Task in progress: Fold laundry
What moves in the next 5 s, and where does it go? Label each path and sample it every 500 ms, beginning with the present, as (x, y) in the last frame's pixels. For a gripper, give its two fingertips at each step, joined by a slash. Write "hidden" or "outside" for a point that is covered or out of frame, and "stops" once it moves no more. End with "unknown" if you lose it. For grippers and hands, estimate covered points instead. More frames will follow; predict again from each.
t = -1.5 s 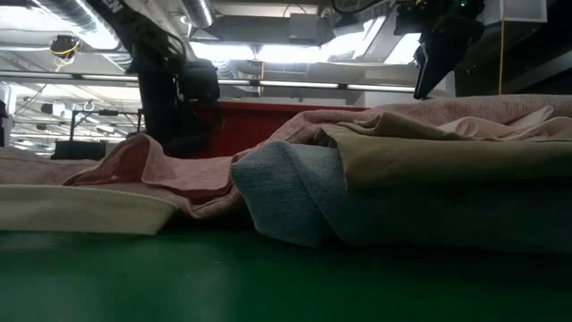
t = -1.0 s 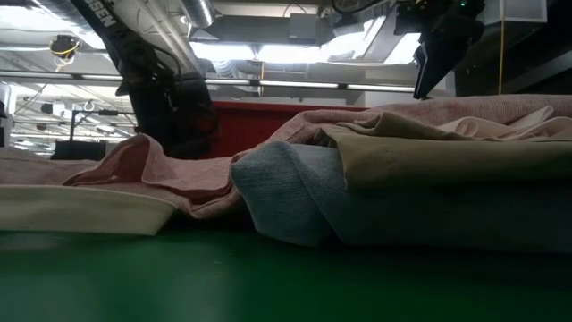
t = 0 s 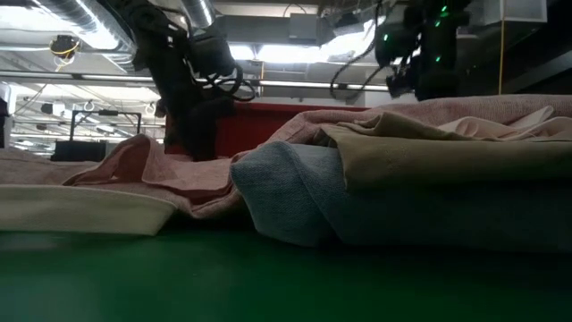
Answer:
pink shirt: (286, 159) (286, 159) (286, 159) (286, 159) (285, 157) (284, 156) (286, 150) (289, 144) (290, 141) (288, 151) (287, 152)
robot's left gripper: (217, 173)/(217, 173) (213, 175)/(213, 175) (212, 175)/(212, 175) (212, 175)/(212, 175) (212, 175)/(212, 175) (202, 131)/(202, 131) (176, 76)/(176, 76) (81, 71)/(81, 71) (54, 103)/(52, 101) (26, 139)/(22, 137) (19, 139)/(10, 132)
robot's right gripper: (439, 135)/(438, 137) (424, 162)/(424, 161) (422, 192)/(422, 188) (423, 201)/(425, 198) (426, 208)/(426, 206) (442, 170)/(442, 170) (452, 92)/(452, 92) (522, 52)/(522, 53) outside outside outside

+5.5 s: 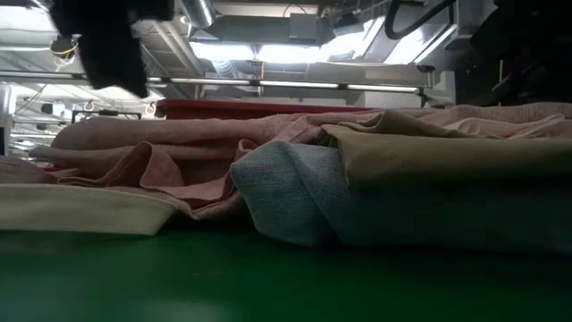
robot's left gripper: (141, 98)/(139, 85) (169, 127)/(178, 118) (141, 161)/(149, 152) (98, 148)/(98, 148) (58, 146)/(56, 143) (103, 146)/(102, 136) (140, 144)/(141, 141) (163, 141)/(163, 141) (157, 158)/(157, 153) (124, 186)/(125, 183) (29, 207)/(29, 208)

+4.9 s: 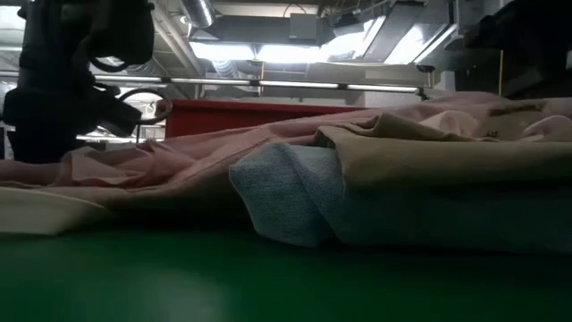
robot's left gripper: (37, 207)/(37, 208) (7, 203)/(7, 205) (19, 206)/(19, 208) (22, 206)/(22, 208) (27, 207)/(27, 208) (29, 207)/(29, 208) (31, 207)/(31, 208) (34, 208)/(33, 208) outside (13, 192)/(11, 190) (2, 177)/outside
robot's right gripper: outside outside/(550, 80) (496, 59)/(485, 63) (496, 131)/(481, 135) (492, 151)/(476, 155) (504, 152)/(501, 153) outside outside outside outside outside

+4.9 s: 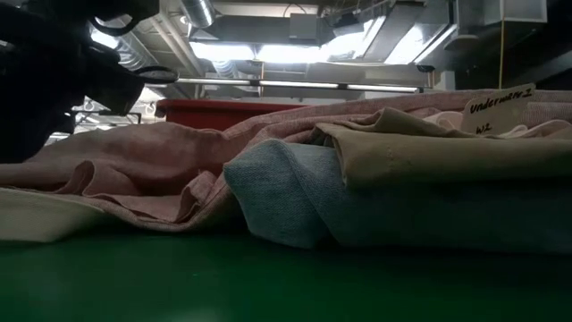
robot's left gripper: (10, 179)/(6, 175) (26, 139)/(21, 131) (72, 129)/(70, 120) (184, 128)/(186, 121) (120, 209)/(119, 208) (117, 209)/(116, 208) (145, 184)/(146, 182) (158, 177)/(160, 168) (165, 174)/(168, 164) (161, 174)/(166, 163) (157, 174)/(162, 161)
robot's right gripper: outside outside outside/(569, 137) outside outside outside outside outside outside outside outside

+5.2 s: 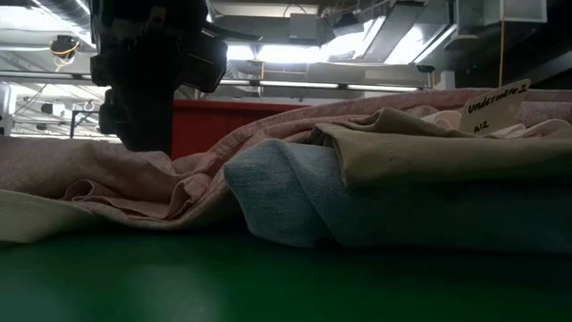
pink shirt: (282, 158) (282, 159) (282, 160) (282, 159) (285, 156) (296, 145) (295, 127) (279, 126) (273, 127) (273, 127) (268, 127)
robot's left gripper: (157, 174)/(163, 161) (157, 174)/(164, 161) (159, 173)/(165, 160) (171, 170)/(178, 156) (193, 146)/(199, 123) (254, 92)/(260, 62) (206, 18)/outside outside (199, 69)/(200, 52) (245, 87)/(251, 74) (257, 80)/(261, 57)
robot's right gripper: outside outside outside outside outside (465, 64)/(465, 63) (353, 29)/(352, 29) (293, 36)/(293, 36) (282, 37)/(281, 37) stops

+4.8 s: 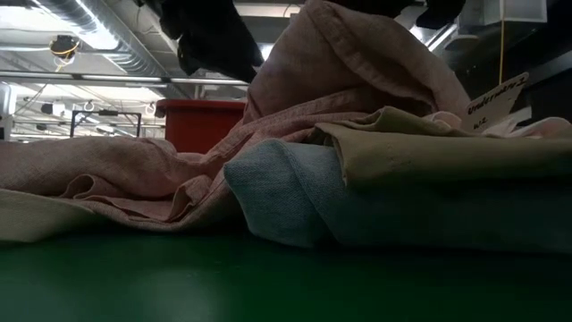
pink shirt: (273, 127) (260, 128) (253, 133) (250, 136) (247, 140) (245, 148) (243, 156) (245, 152) (246, 150) (246, 150) (238, 162)
robot's left gripper: (258, 81)/(262, 65) (238, 87)/(235, 60) (149, 125)/(133, 101) (161, 109)/(144, 81) (209, 59)/(197, 11) (261, 45)/(266, 9) (258, 157)/(265, 143) (254, 148)/(258, 126) (303, 49)/(313, 3) (294, 64)/(304, 25) (268, 142)/(270, 121)
robot's right gripper: (283, 39)/(283, 39) (258, 30)/(258, 30) (234, 58)/(234, 58) (232, 61)/(231, 62) (273, 45)/(268, 46) (366, 63)/(351, 62) (407, 138)/(389, 132) (415, 137)/(399, 131) (428, 82)/(408, 88) (425, 32)/(396, 51) (440, 114)/(407, 119)

